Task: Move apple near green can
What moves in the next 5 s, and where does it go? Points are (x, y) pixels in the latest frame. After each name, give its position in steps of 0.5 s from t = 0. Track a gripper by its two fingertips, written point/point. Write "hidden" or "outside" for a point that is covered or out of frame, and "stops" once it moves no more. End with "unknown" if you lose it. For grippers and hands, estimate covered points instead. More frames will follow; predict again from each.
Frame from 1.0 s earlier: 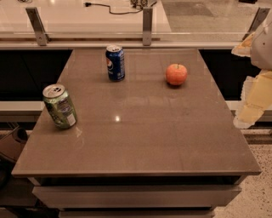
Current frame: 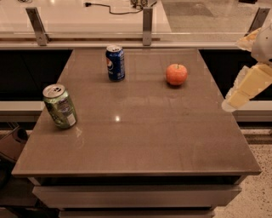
robot gripper: (227, 107)/(237, 44) (212, 97)/(232, 44) (201, 93)/(225, 48) (194, 93)/(219, 55) (186, 93)/(212, 61) (180, 86)/(205, 56) (175, 82)/(200, 54) (172, 80)/(196, 55) (169, 82)/(192, 58) (164, 82)/(183, 63) (163, 80)/(176, 67)

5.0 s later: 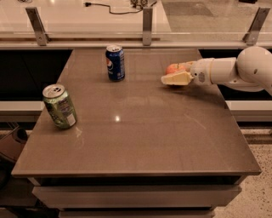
red apple: (176, 74) (175, 74) (174, 74) (170, 78) (166, 83) (159, 90) (145, 97) (130, 102) (115, 106) (105, 110) (102, 112)
robot gripper: (163, 80)/(176, 67) (162, 79)/(175, 67) (162, 78)/(174, 67) (158, 84)/(170, 70) (153, 90)/(166, 74) (146, 99)/(158, 80) (132, 109)/(142, 86) (117, 116)/(127, 90) (103, 121)/(111, 94) (93, 125)/(100, 98) (90, 126)/(96, 100)

